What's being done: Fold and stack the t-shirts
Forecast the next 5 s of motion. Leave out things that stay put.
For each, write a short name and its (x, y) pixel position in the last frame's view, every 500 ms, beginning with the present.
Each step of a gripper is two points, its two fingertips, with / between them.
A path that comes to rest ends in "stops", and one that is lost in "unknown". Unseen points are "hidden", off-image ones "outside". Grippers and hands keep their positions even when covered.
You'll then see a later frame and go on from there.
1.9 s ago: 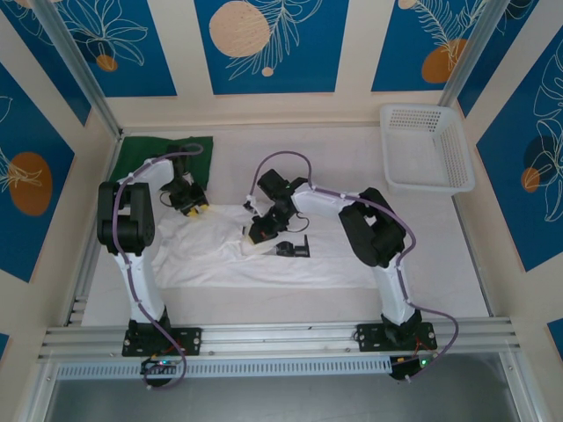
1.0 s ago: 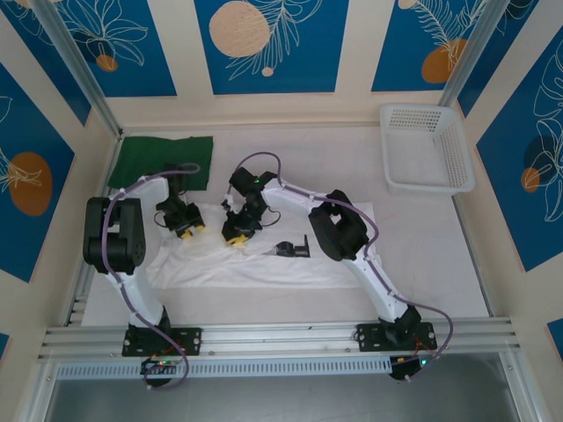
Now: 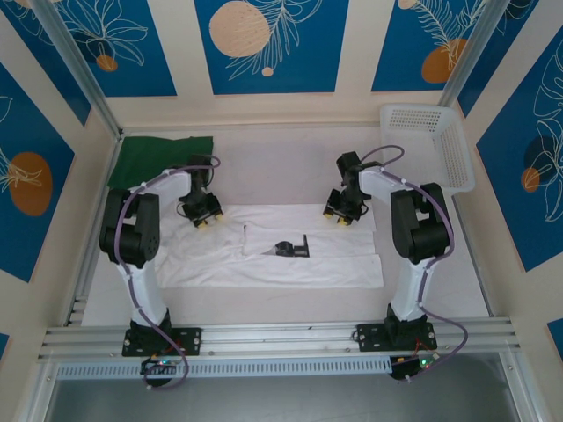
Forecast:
white t-shirt with black print: (266, 246) (291, 239) (305, 234) (308, 228) (311, 222) (311, 216) (302, 216) (299, 217) (296, 218) (293, 219) (291, 219)
robot's left gripper: (207, 224)/(218, 219) (246, 206)/(257, 202) (284, 178)/(296, 175) (249, 176)/(266, 172) (246, 185)/(259, 181) (262, 161)/(272, 156) (257, 151)/(266, 145) (248, 148)/(262, 138) (243, 168)/(258, 160) (259, 184)/(273, 178) (254, 188)/(274, 181)
robot's right gripper: (329, 216)/(338, 221) (346, 239)/(355, 246) (363, 228)/(374, 237) (332, 237)/(344, 242) (315, 259)/(326, 262) (308, 253)/(318, 258) (279, 253)/(289, 258) (253, 252)/(266, 254) (325, 242)/(335, 248) (325, 275)/(335, 281) (315, 274)/(328, 282)

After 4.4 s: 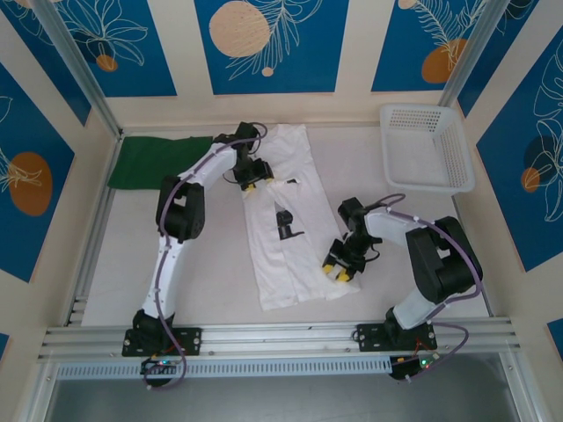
robot's left gripper: (255, 188)/(269, 181) (262, 181)/(280, 175) (226, 214)/(248, 207) (240, 294)/(255, 289) (244, 297)/(257, 293) (244, 298)/(254, 297) (246, 299)/(257, 300) (249, 303)/(254, 305) stops
robot's right gripper: (328, 272)/(338, 278) (316, 281)/(328, 288) (340, 270)/(354, 281) (342, 279)/(356, 289) (348, 291)/(361, 306) (353, 296)/(360, 306) (351, 295)/(360, 304) (344, 282)/(352, 290) (343, 281)/(354, 291) (344, 283)/(355, 293) (346, 293)/(349, 295)

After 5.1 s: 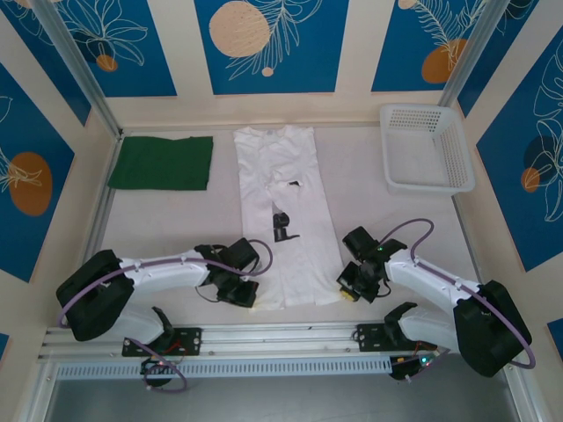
white t-shirt with black print: (289, 219) (280, 227) (277, 198) (276, 193) (276, 191) (276, 191) (276, 191) (275, 195) (269, 211) stops
robot's left gripper: (250, 305)/(250, 305) (239, 308)/(239, 308) (241, 235)/(241, 235) (234, 210)/(234, 210) (238, 200)/(238, 200) (226, 201)/(239, 192) (257, 220)/(263, 218) (249, 254)/(255, 253) (235, 268)/(244, 267) (236, 231)/(245, 228) (237, 199)/(246, 195)
robot's right gripper: (347, 294)/(347, 294) (333, 285)/(334, 285) (316, 214)/(316, 214) (315, 190)/(315, 190) (315, 189)/(315, 189) (314, 181)/(322, 193) (305, 217)/(308, 221) (307, 242)/(309, 244) (317, 260)/(321, 264) (295, 215)/(299, 220) (301, 214)/(305, 218)

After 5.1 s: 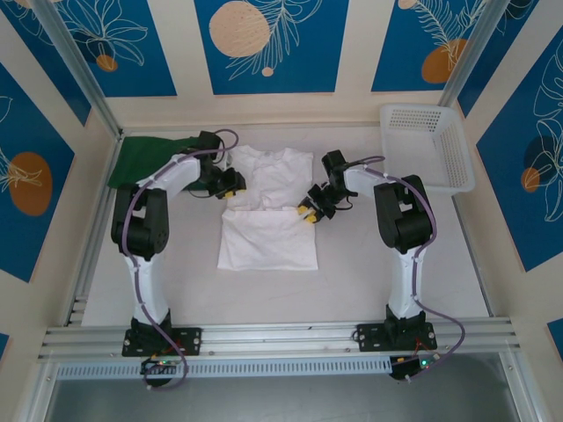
white t-shirt with black print: (269, 212) (269, 212) (269, 212) (269, 212) (269, 212) (269, 225) (268, 223) (267, 207) (267, 194) stops
robot's left gripper: (235, 194)/(243, 191) (229, 201)/(236, 199) (217, 265)/(229, 259) (218, 275)/(227, 268) (222, 268)/(222, 268) (214, 272)/(214, 272) (217, 266)/(217, 266) (227, 195)/(227, 195) (225, 162)/(231, 156) (215, 164)/(227, 153) (220, 192)/(243, 182)
robot's right gripper: (301, 213)/(306, 218) (297, 210)/(306, 217) (309, 247)/(323, 256) (310, 260)/(323, 268) (316, 267)/(316, 267) (318, 278)/(318, 278) (323, 276)/(324, 276) (315, 200)/(315, 200) (306, 159)/(310, 165) (308, 153)/(321, 172) (284, 174)/(302, 190)

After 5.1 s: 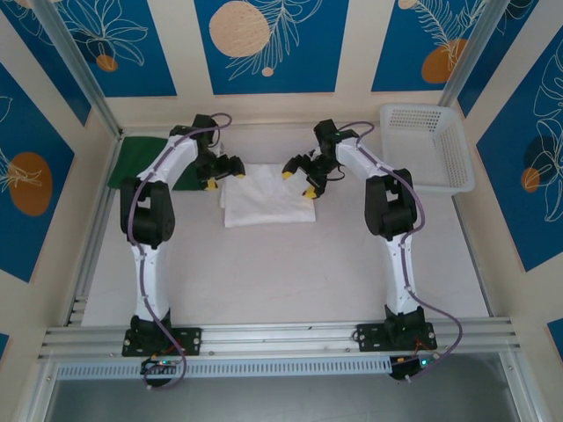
white t-shirt with black print: (267, 193) (271, 194) (275, 192) (280, 188) (264, 171) (227, 151) (195, 145) (180, 151) (175, 158) stops
robot's left gripper: (219, 188)/(242, 179) (219, 194)/(241, 189) (233, 189)/(241, 187) (263, 178)/(263, 178) (240, 144)/(240, 144) (210, 127)/(210, 127) (186, 115)/(186, 115) (154, 115)/(154, 115) (95, 132)/(127, 131) (111, 139)/(138, 118) (130, 210)/(161, 196)
robot's right gripper: (285, 178)/(304, 193) (290, 182)/(308, 198) (290, 182)/(308, 198) (296, 177)/(315, 192) (320, 192)/(342, 208) (321, 196)/(343, 212) (313, 193)/(335, 207) (306, 191)/(329, 204) (310, 189)/(334, 204) (337, 169)/(366, 184) (371, 198)/(405, 204)

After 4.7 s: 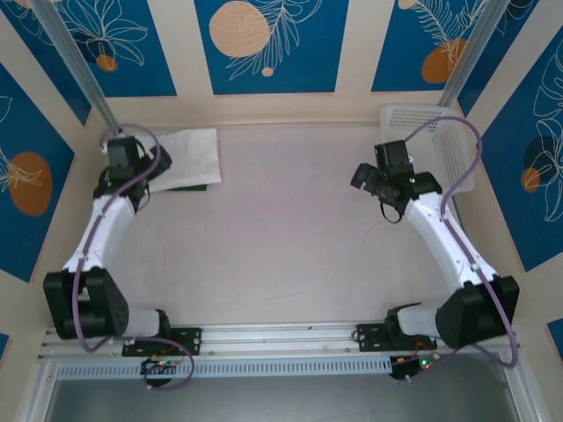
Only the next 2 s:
robot's left gripper: (131, 173)/(158, 154) (136, 224)/(167, 215) (151, 209)/(180, 203) (167, 201)/(198, 202) (168, 199)/(198, 202)
robot's right gripper: (362, 179)/(393, 193) (370, 217)/(403, 220) (360, 205)/(389, 205) (354, 209)/(381, 207) (356, 199)/(385, 198)

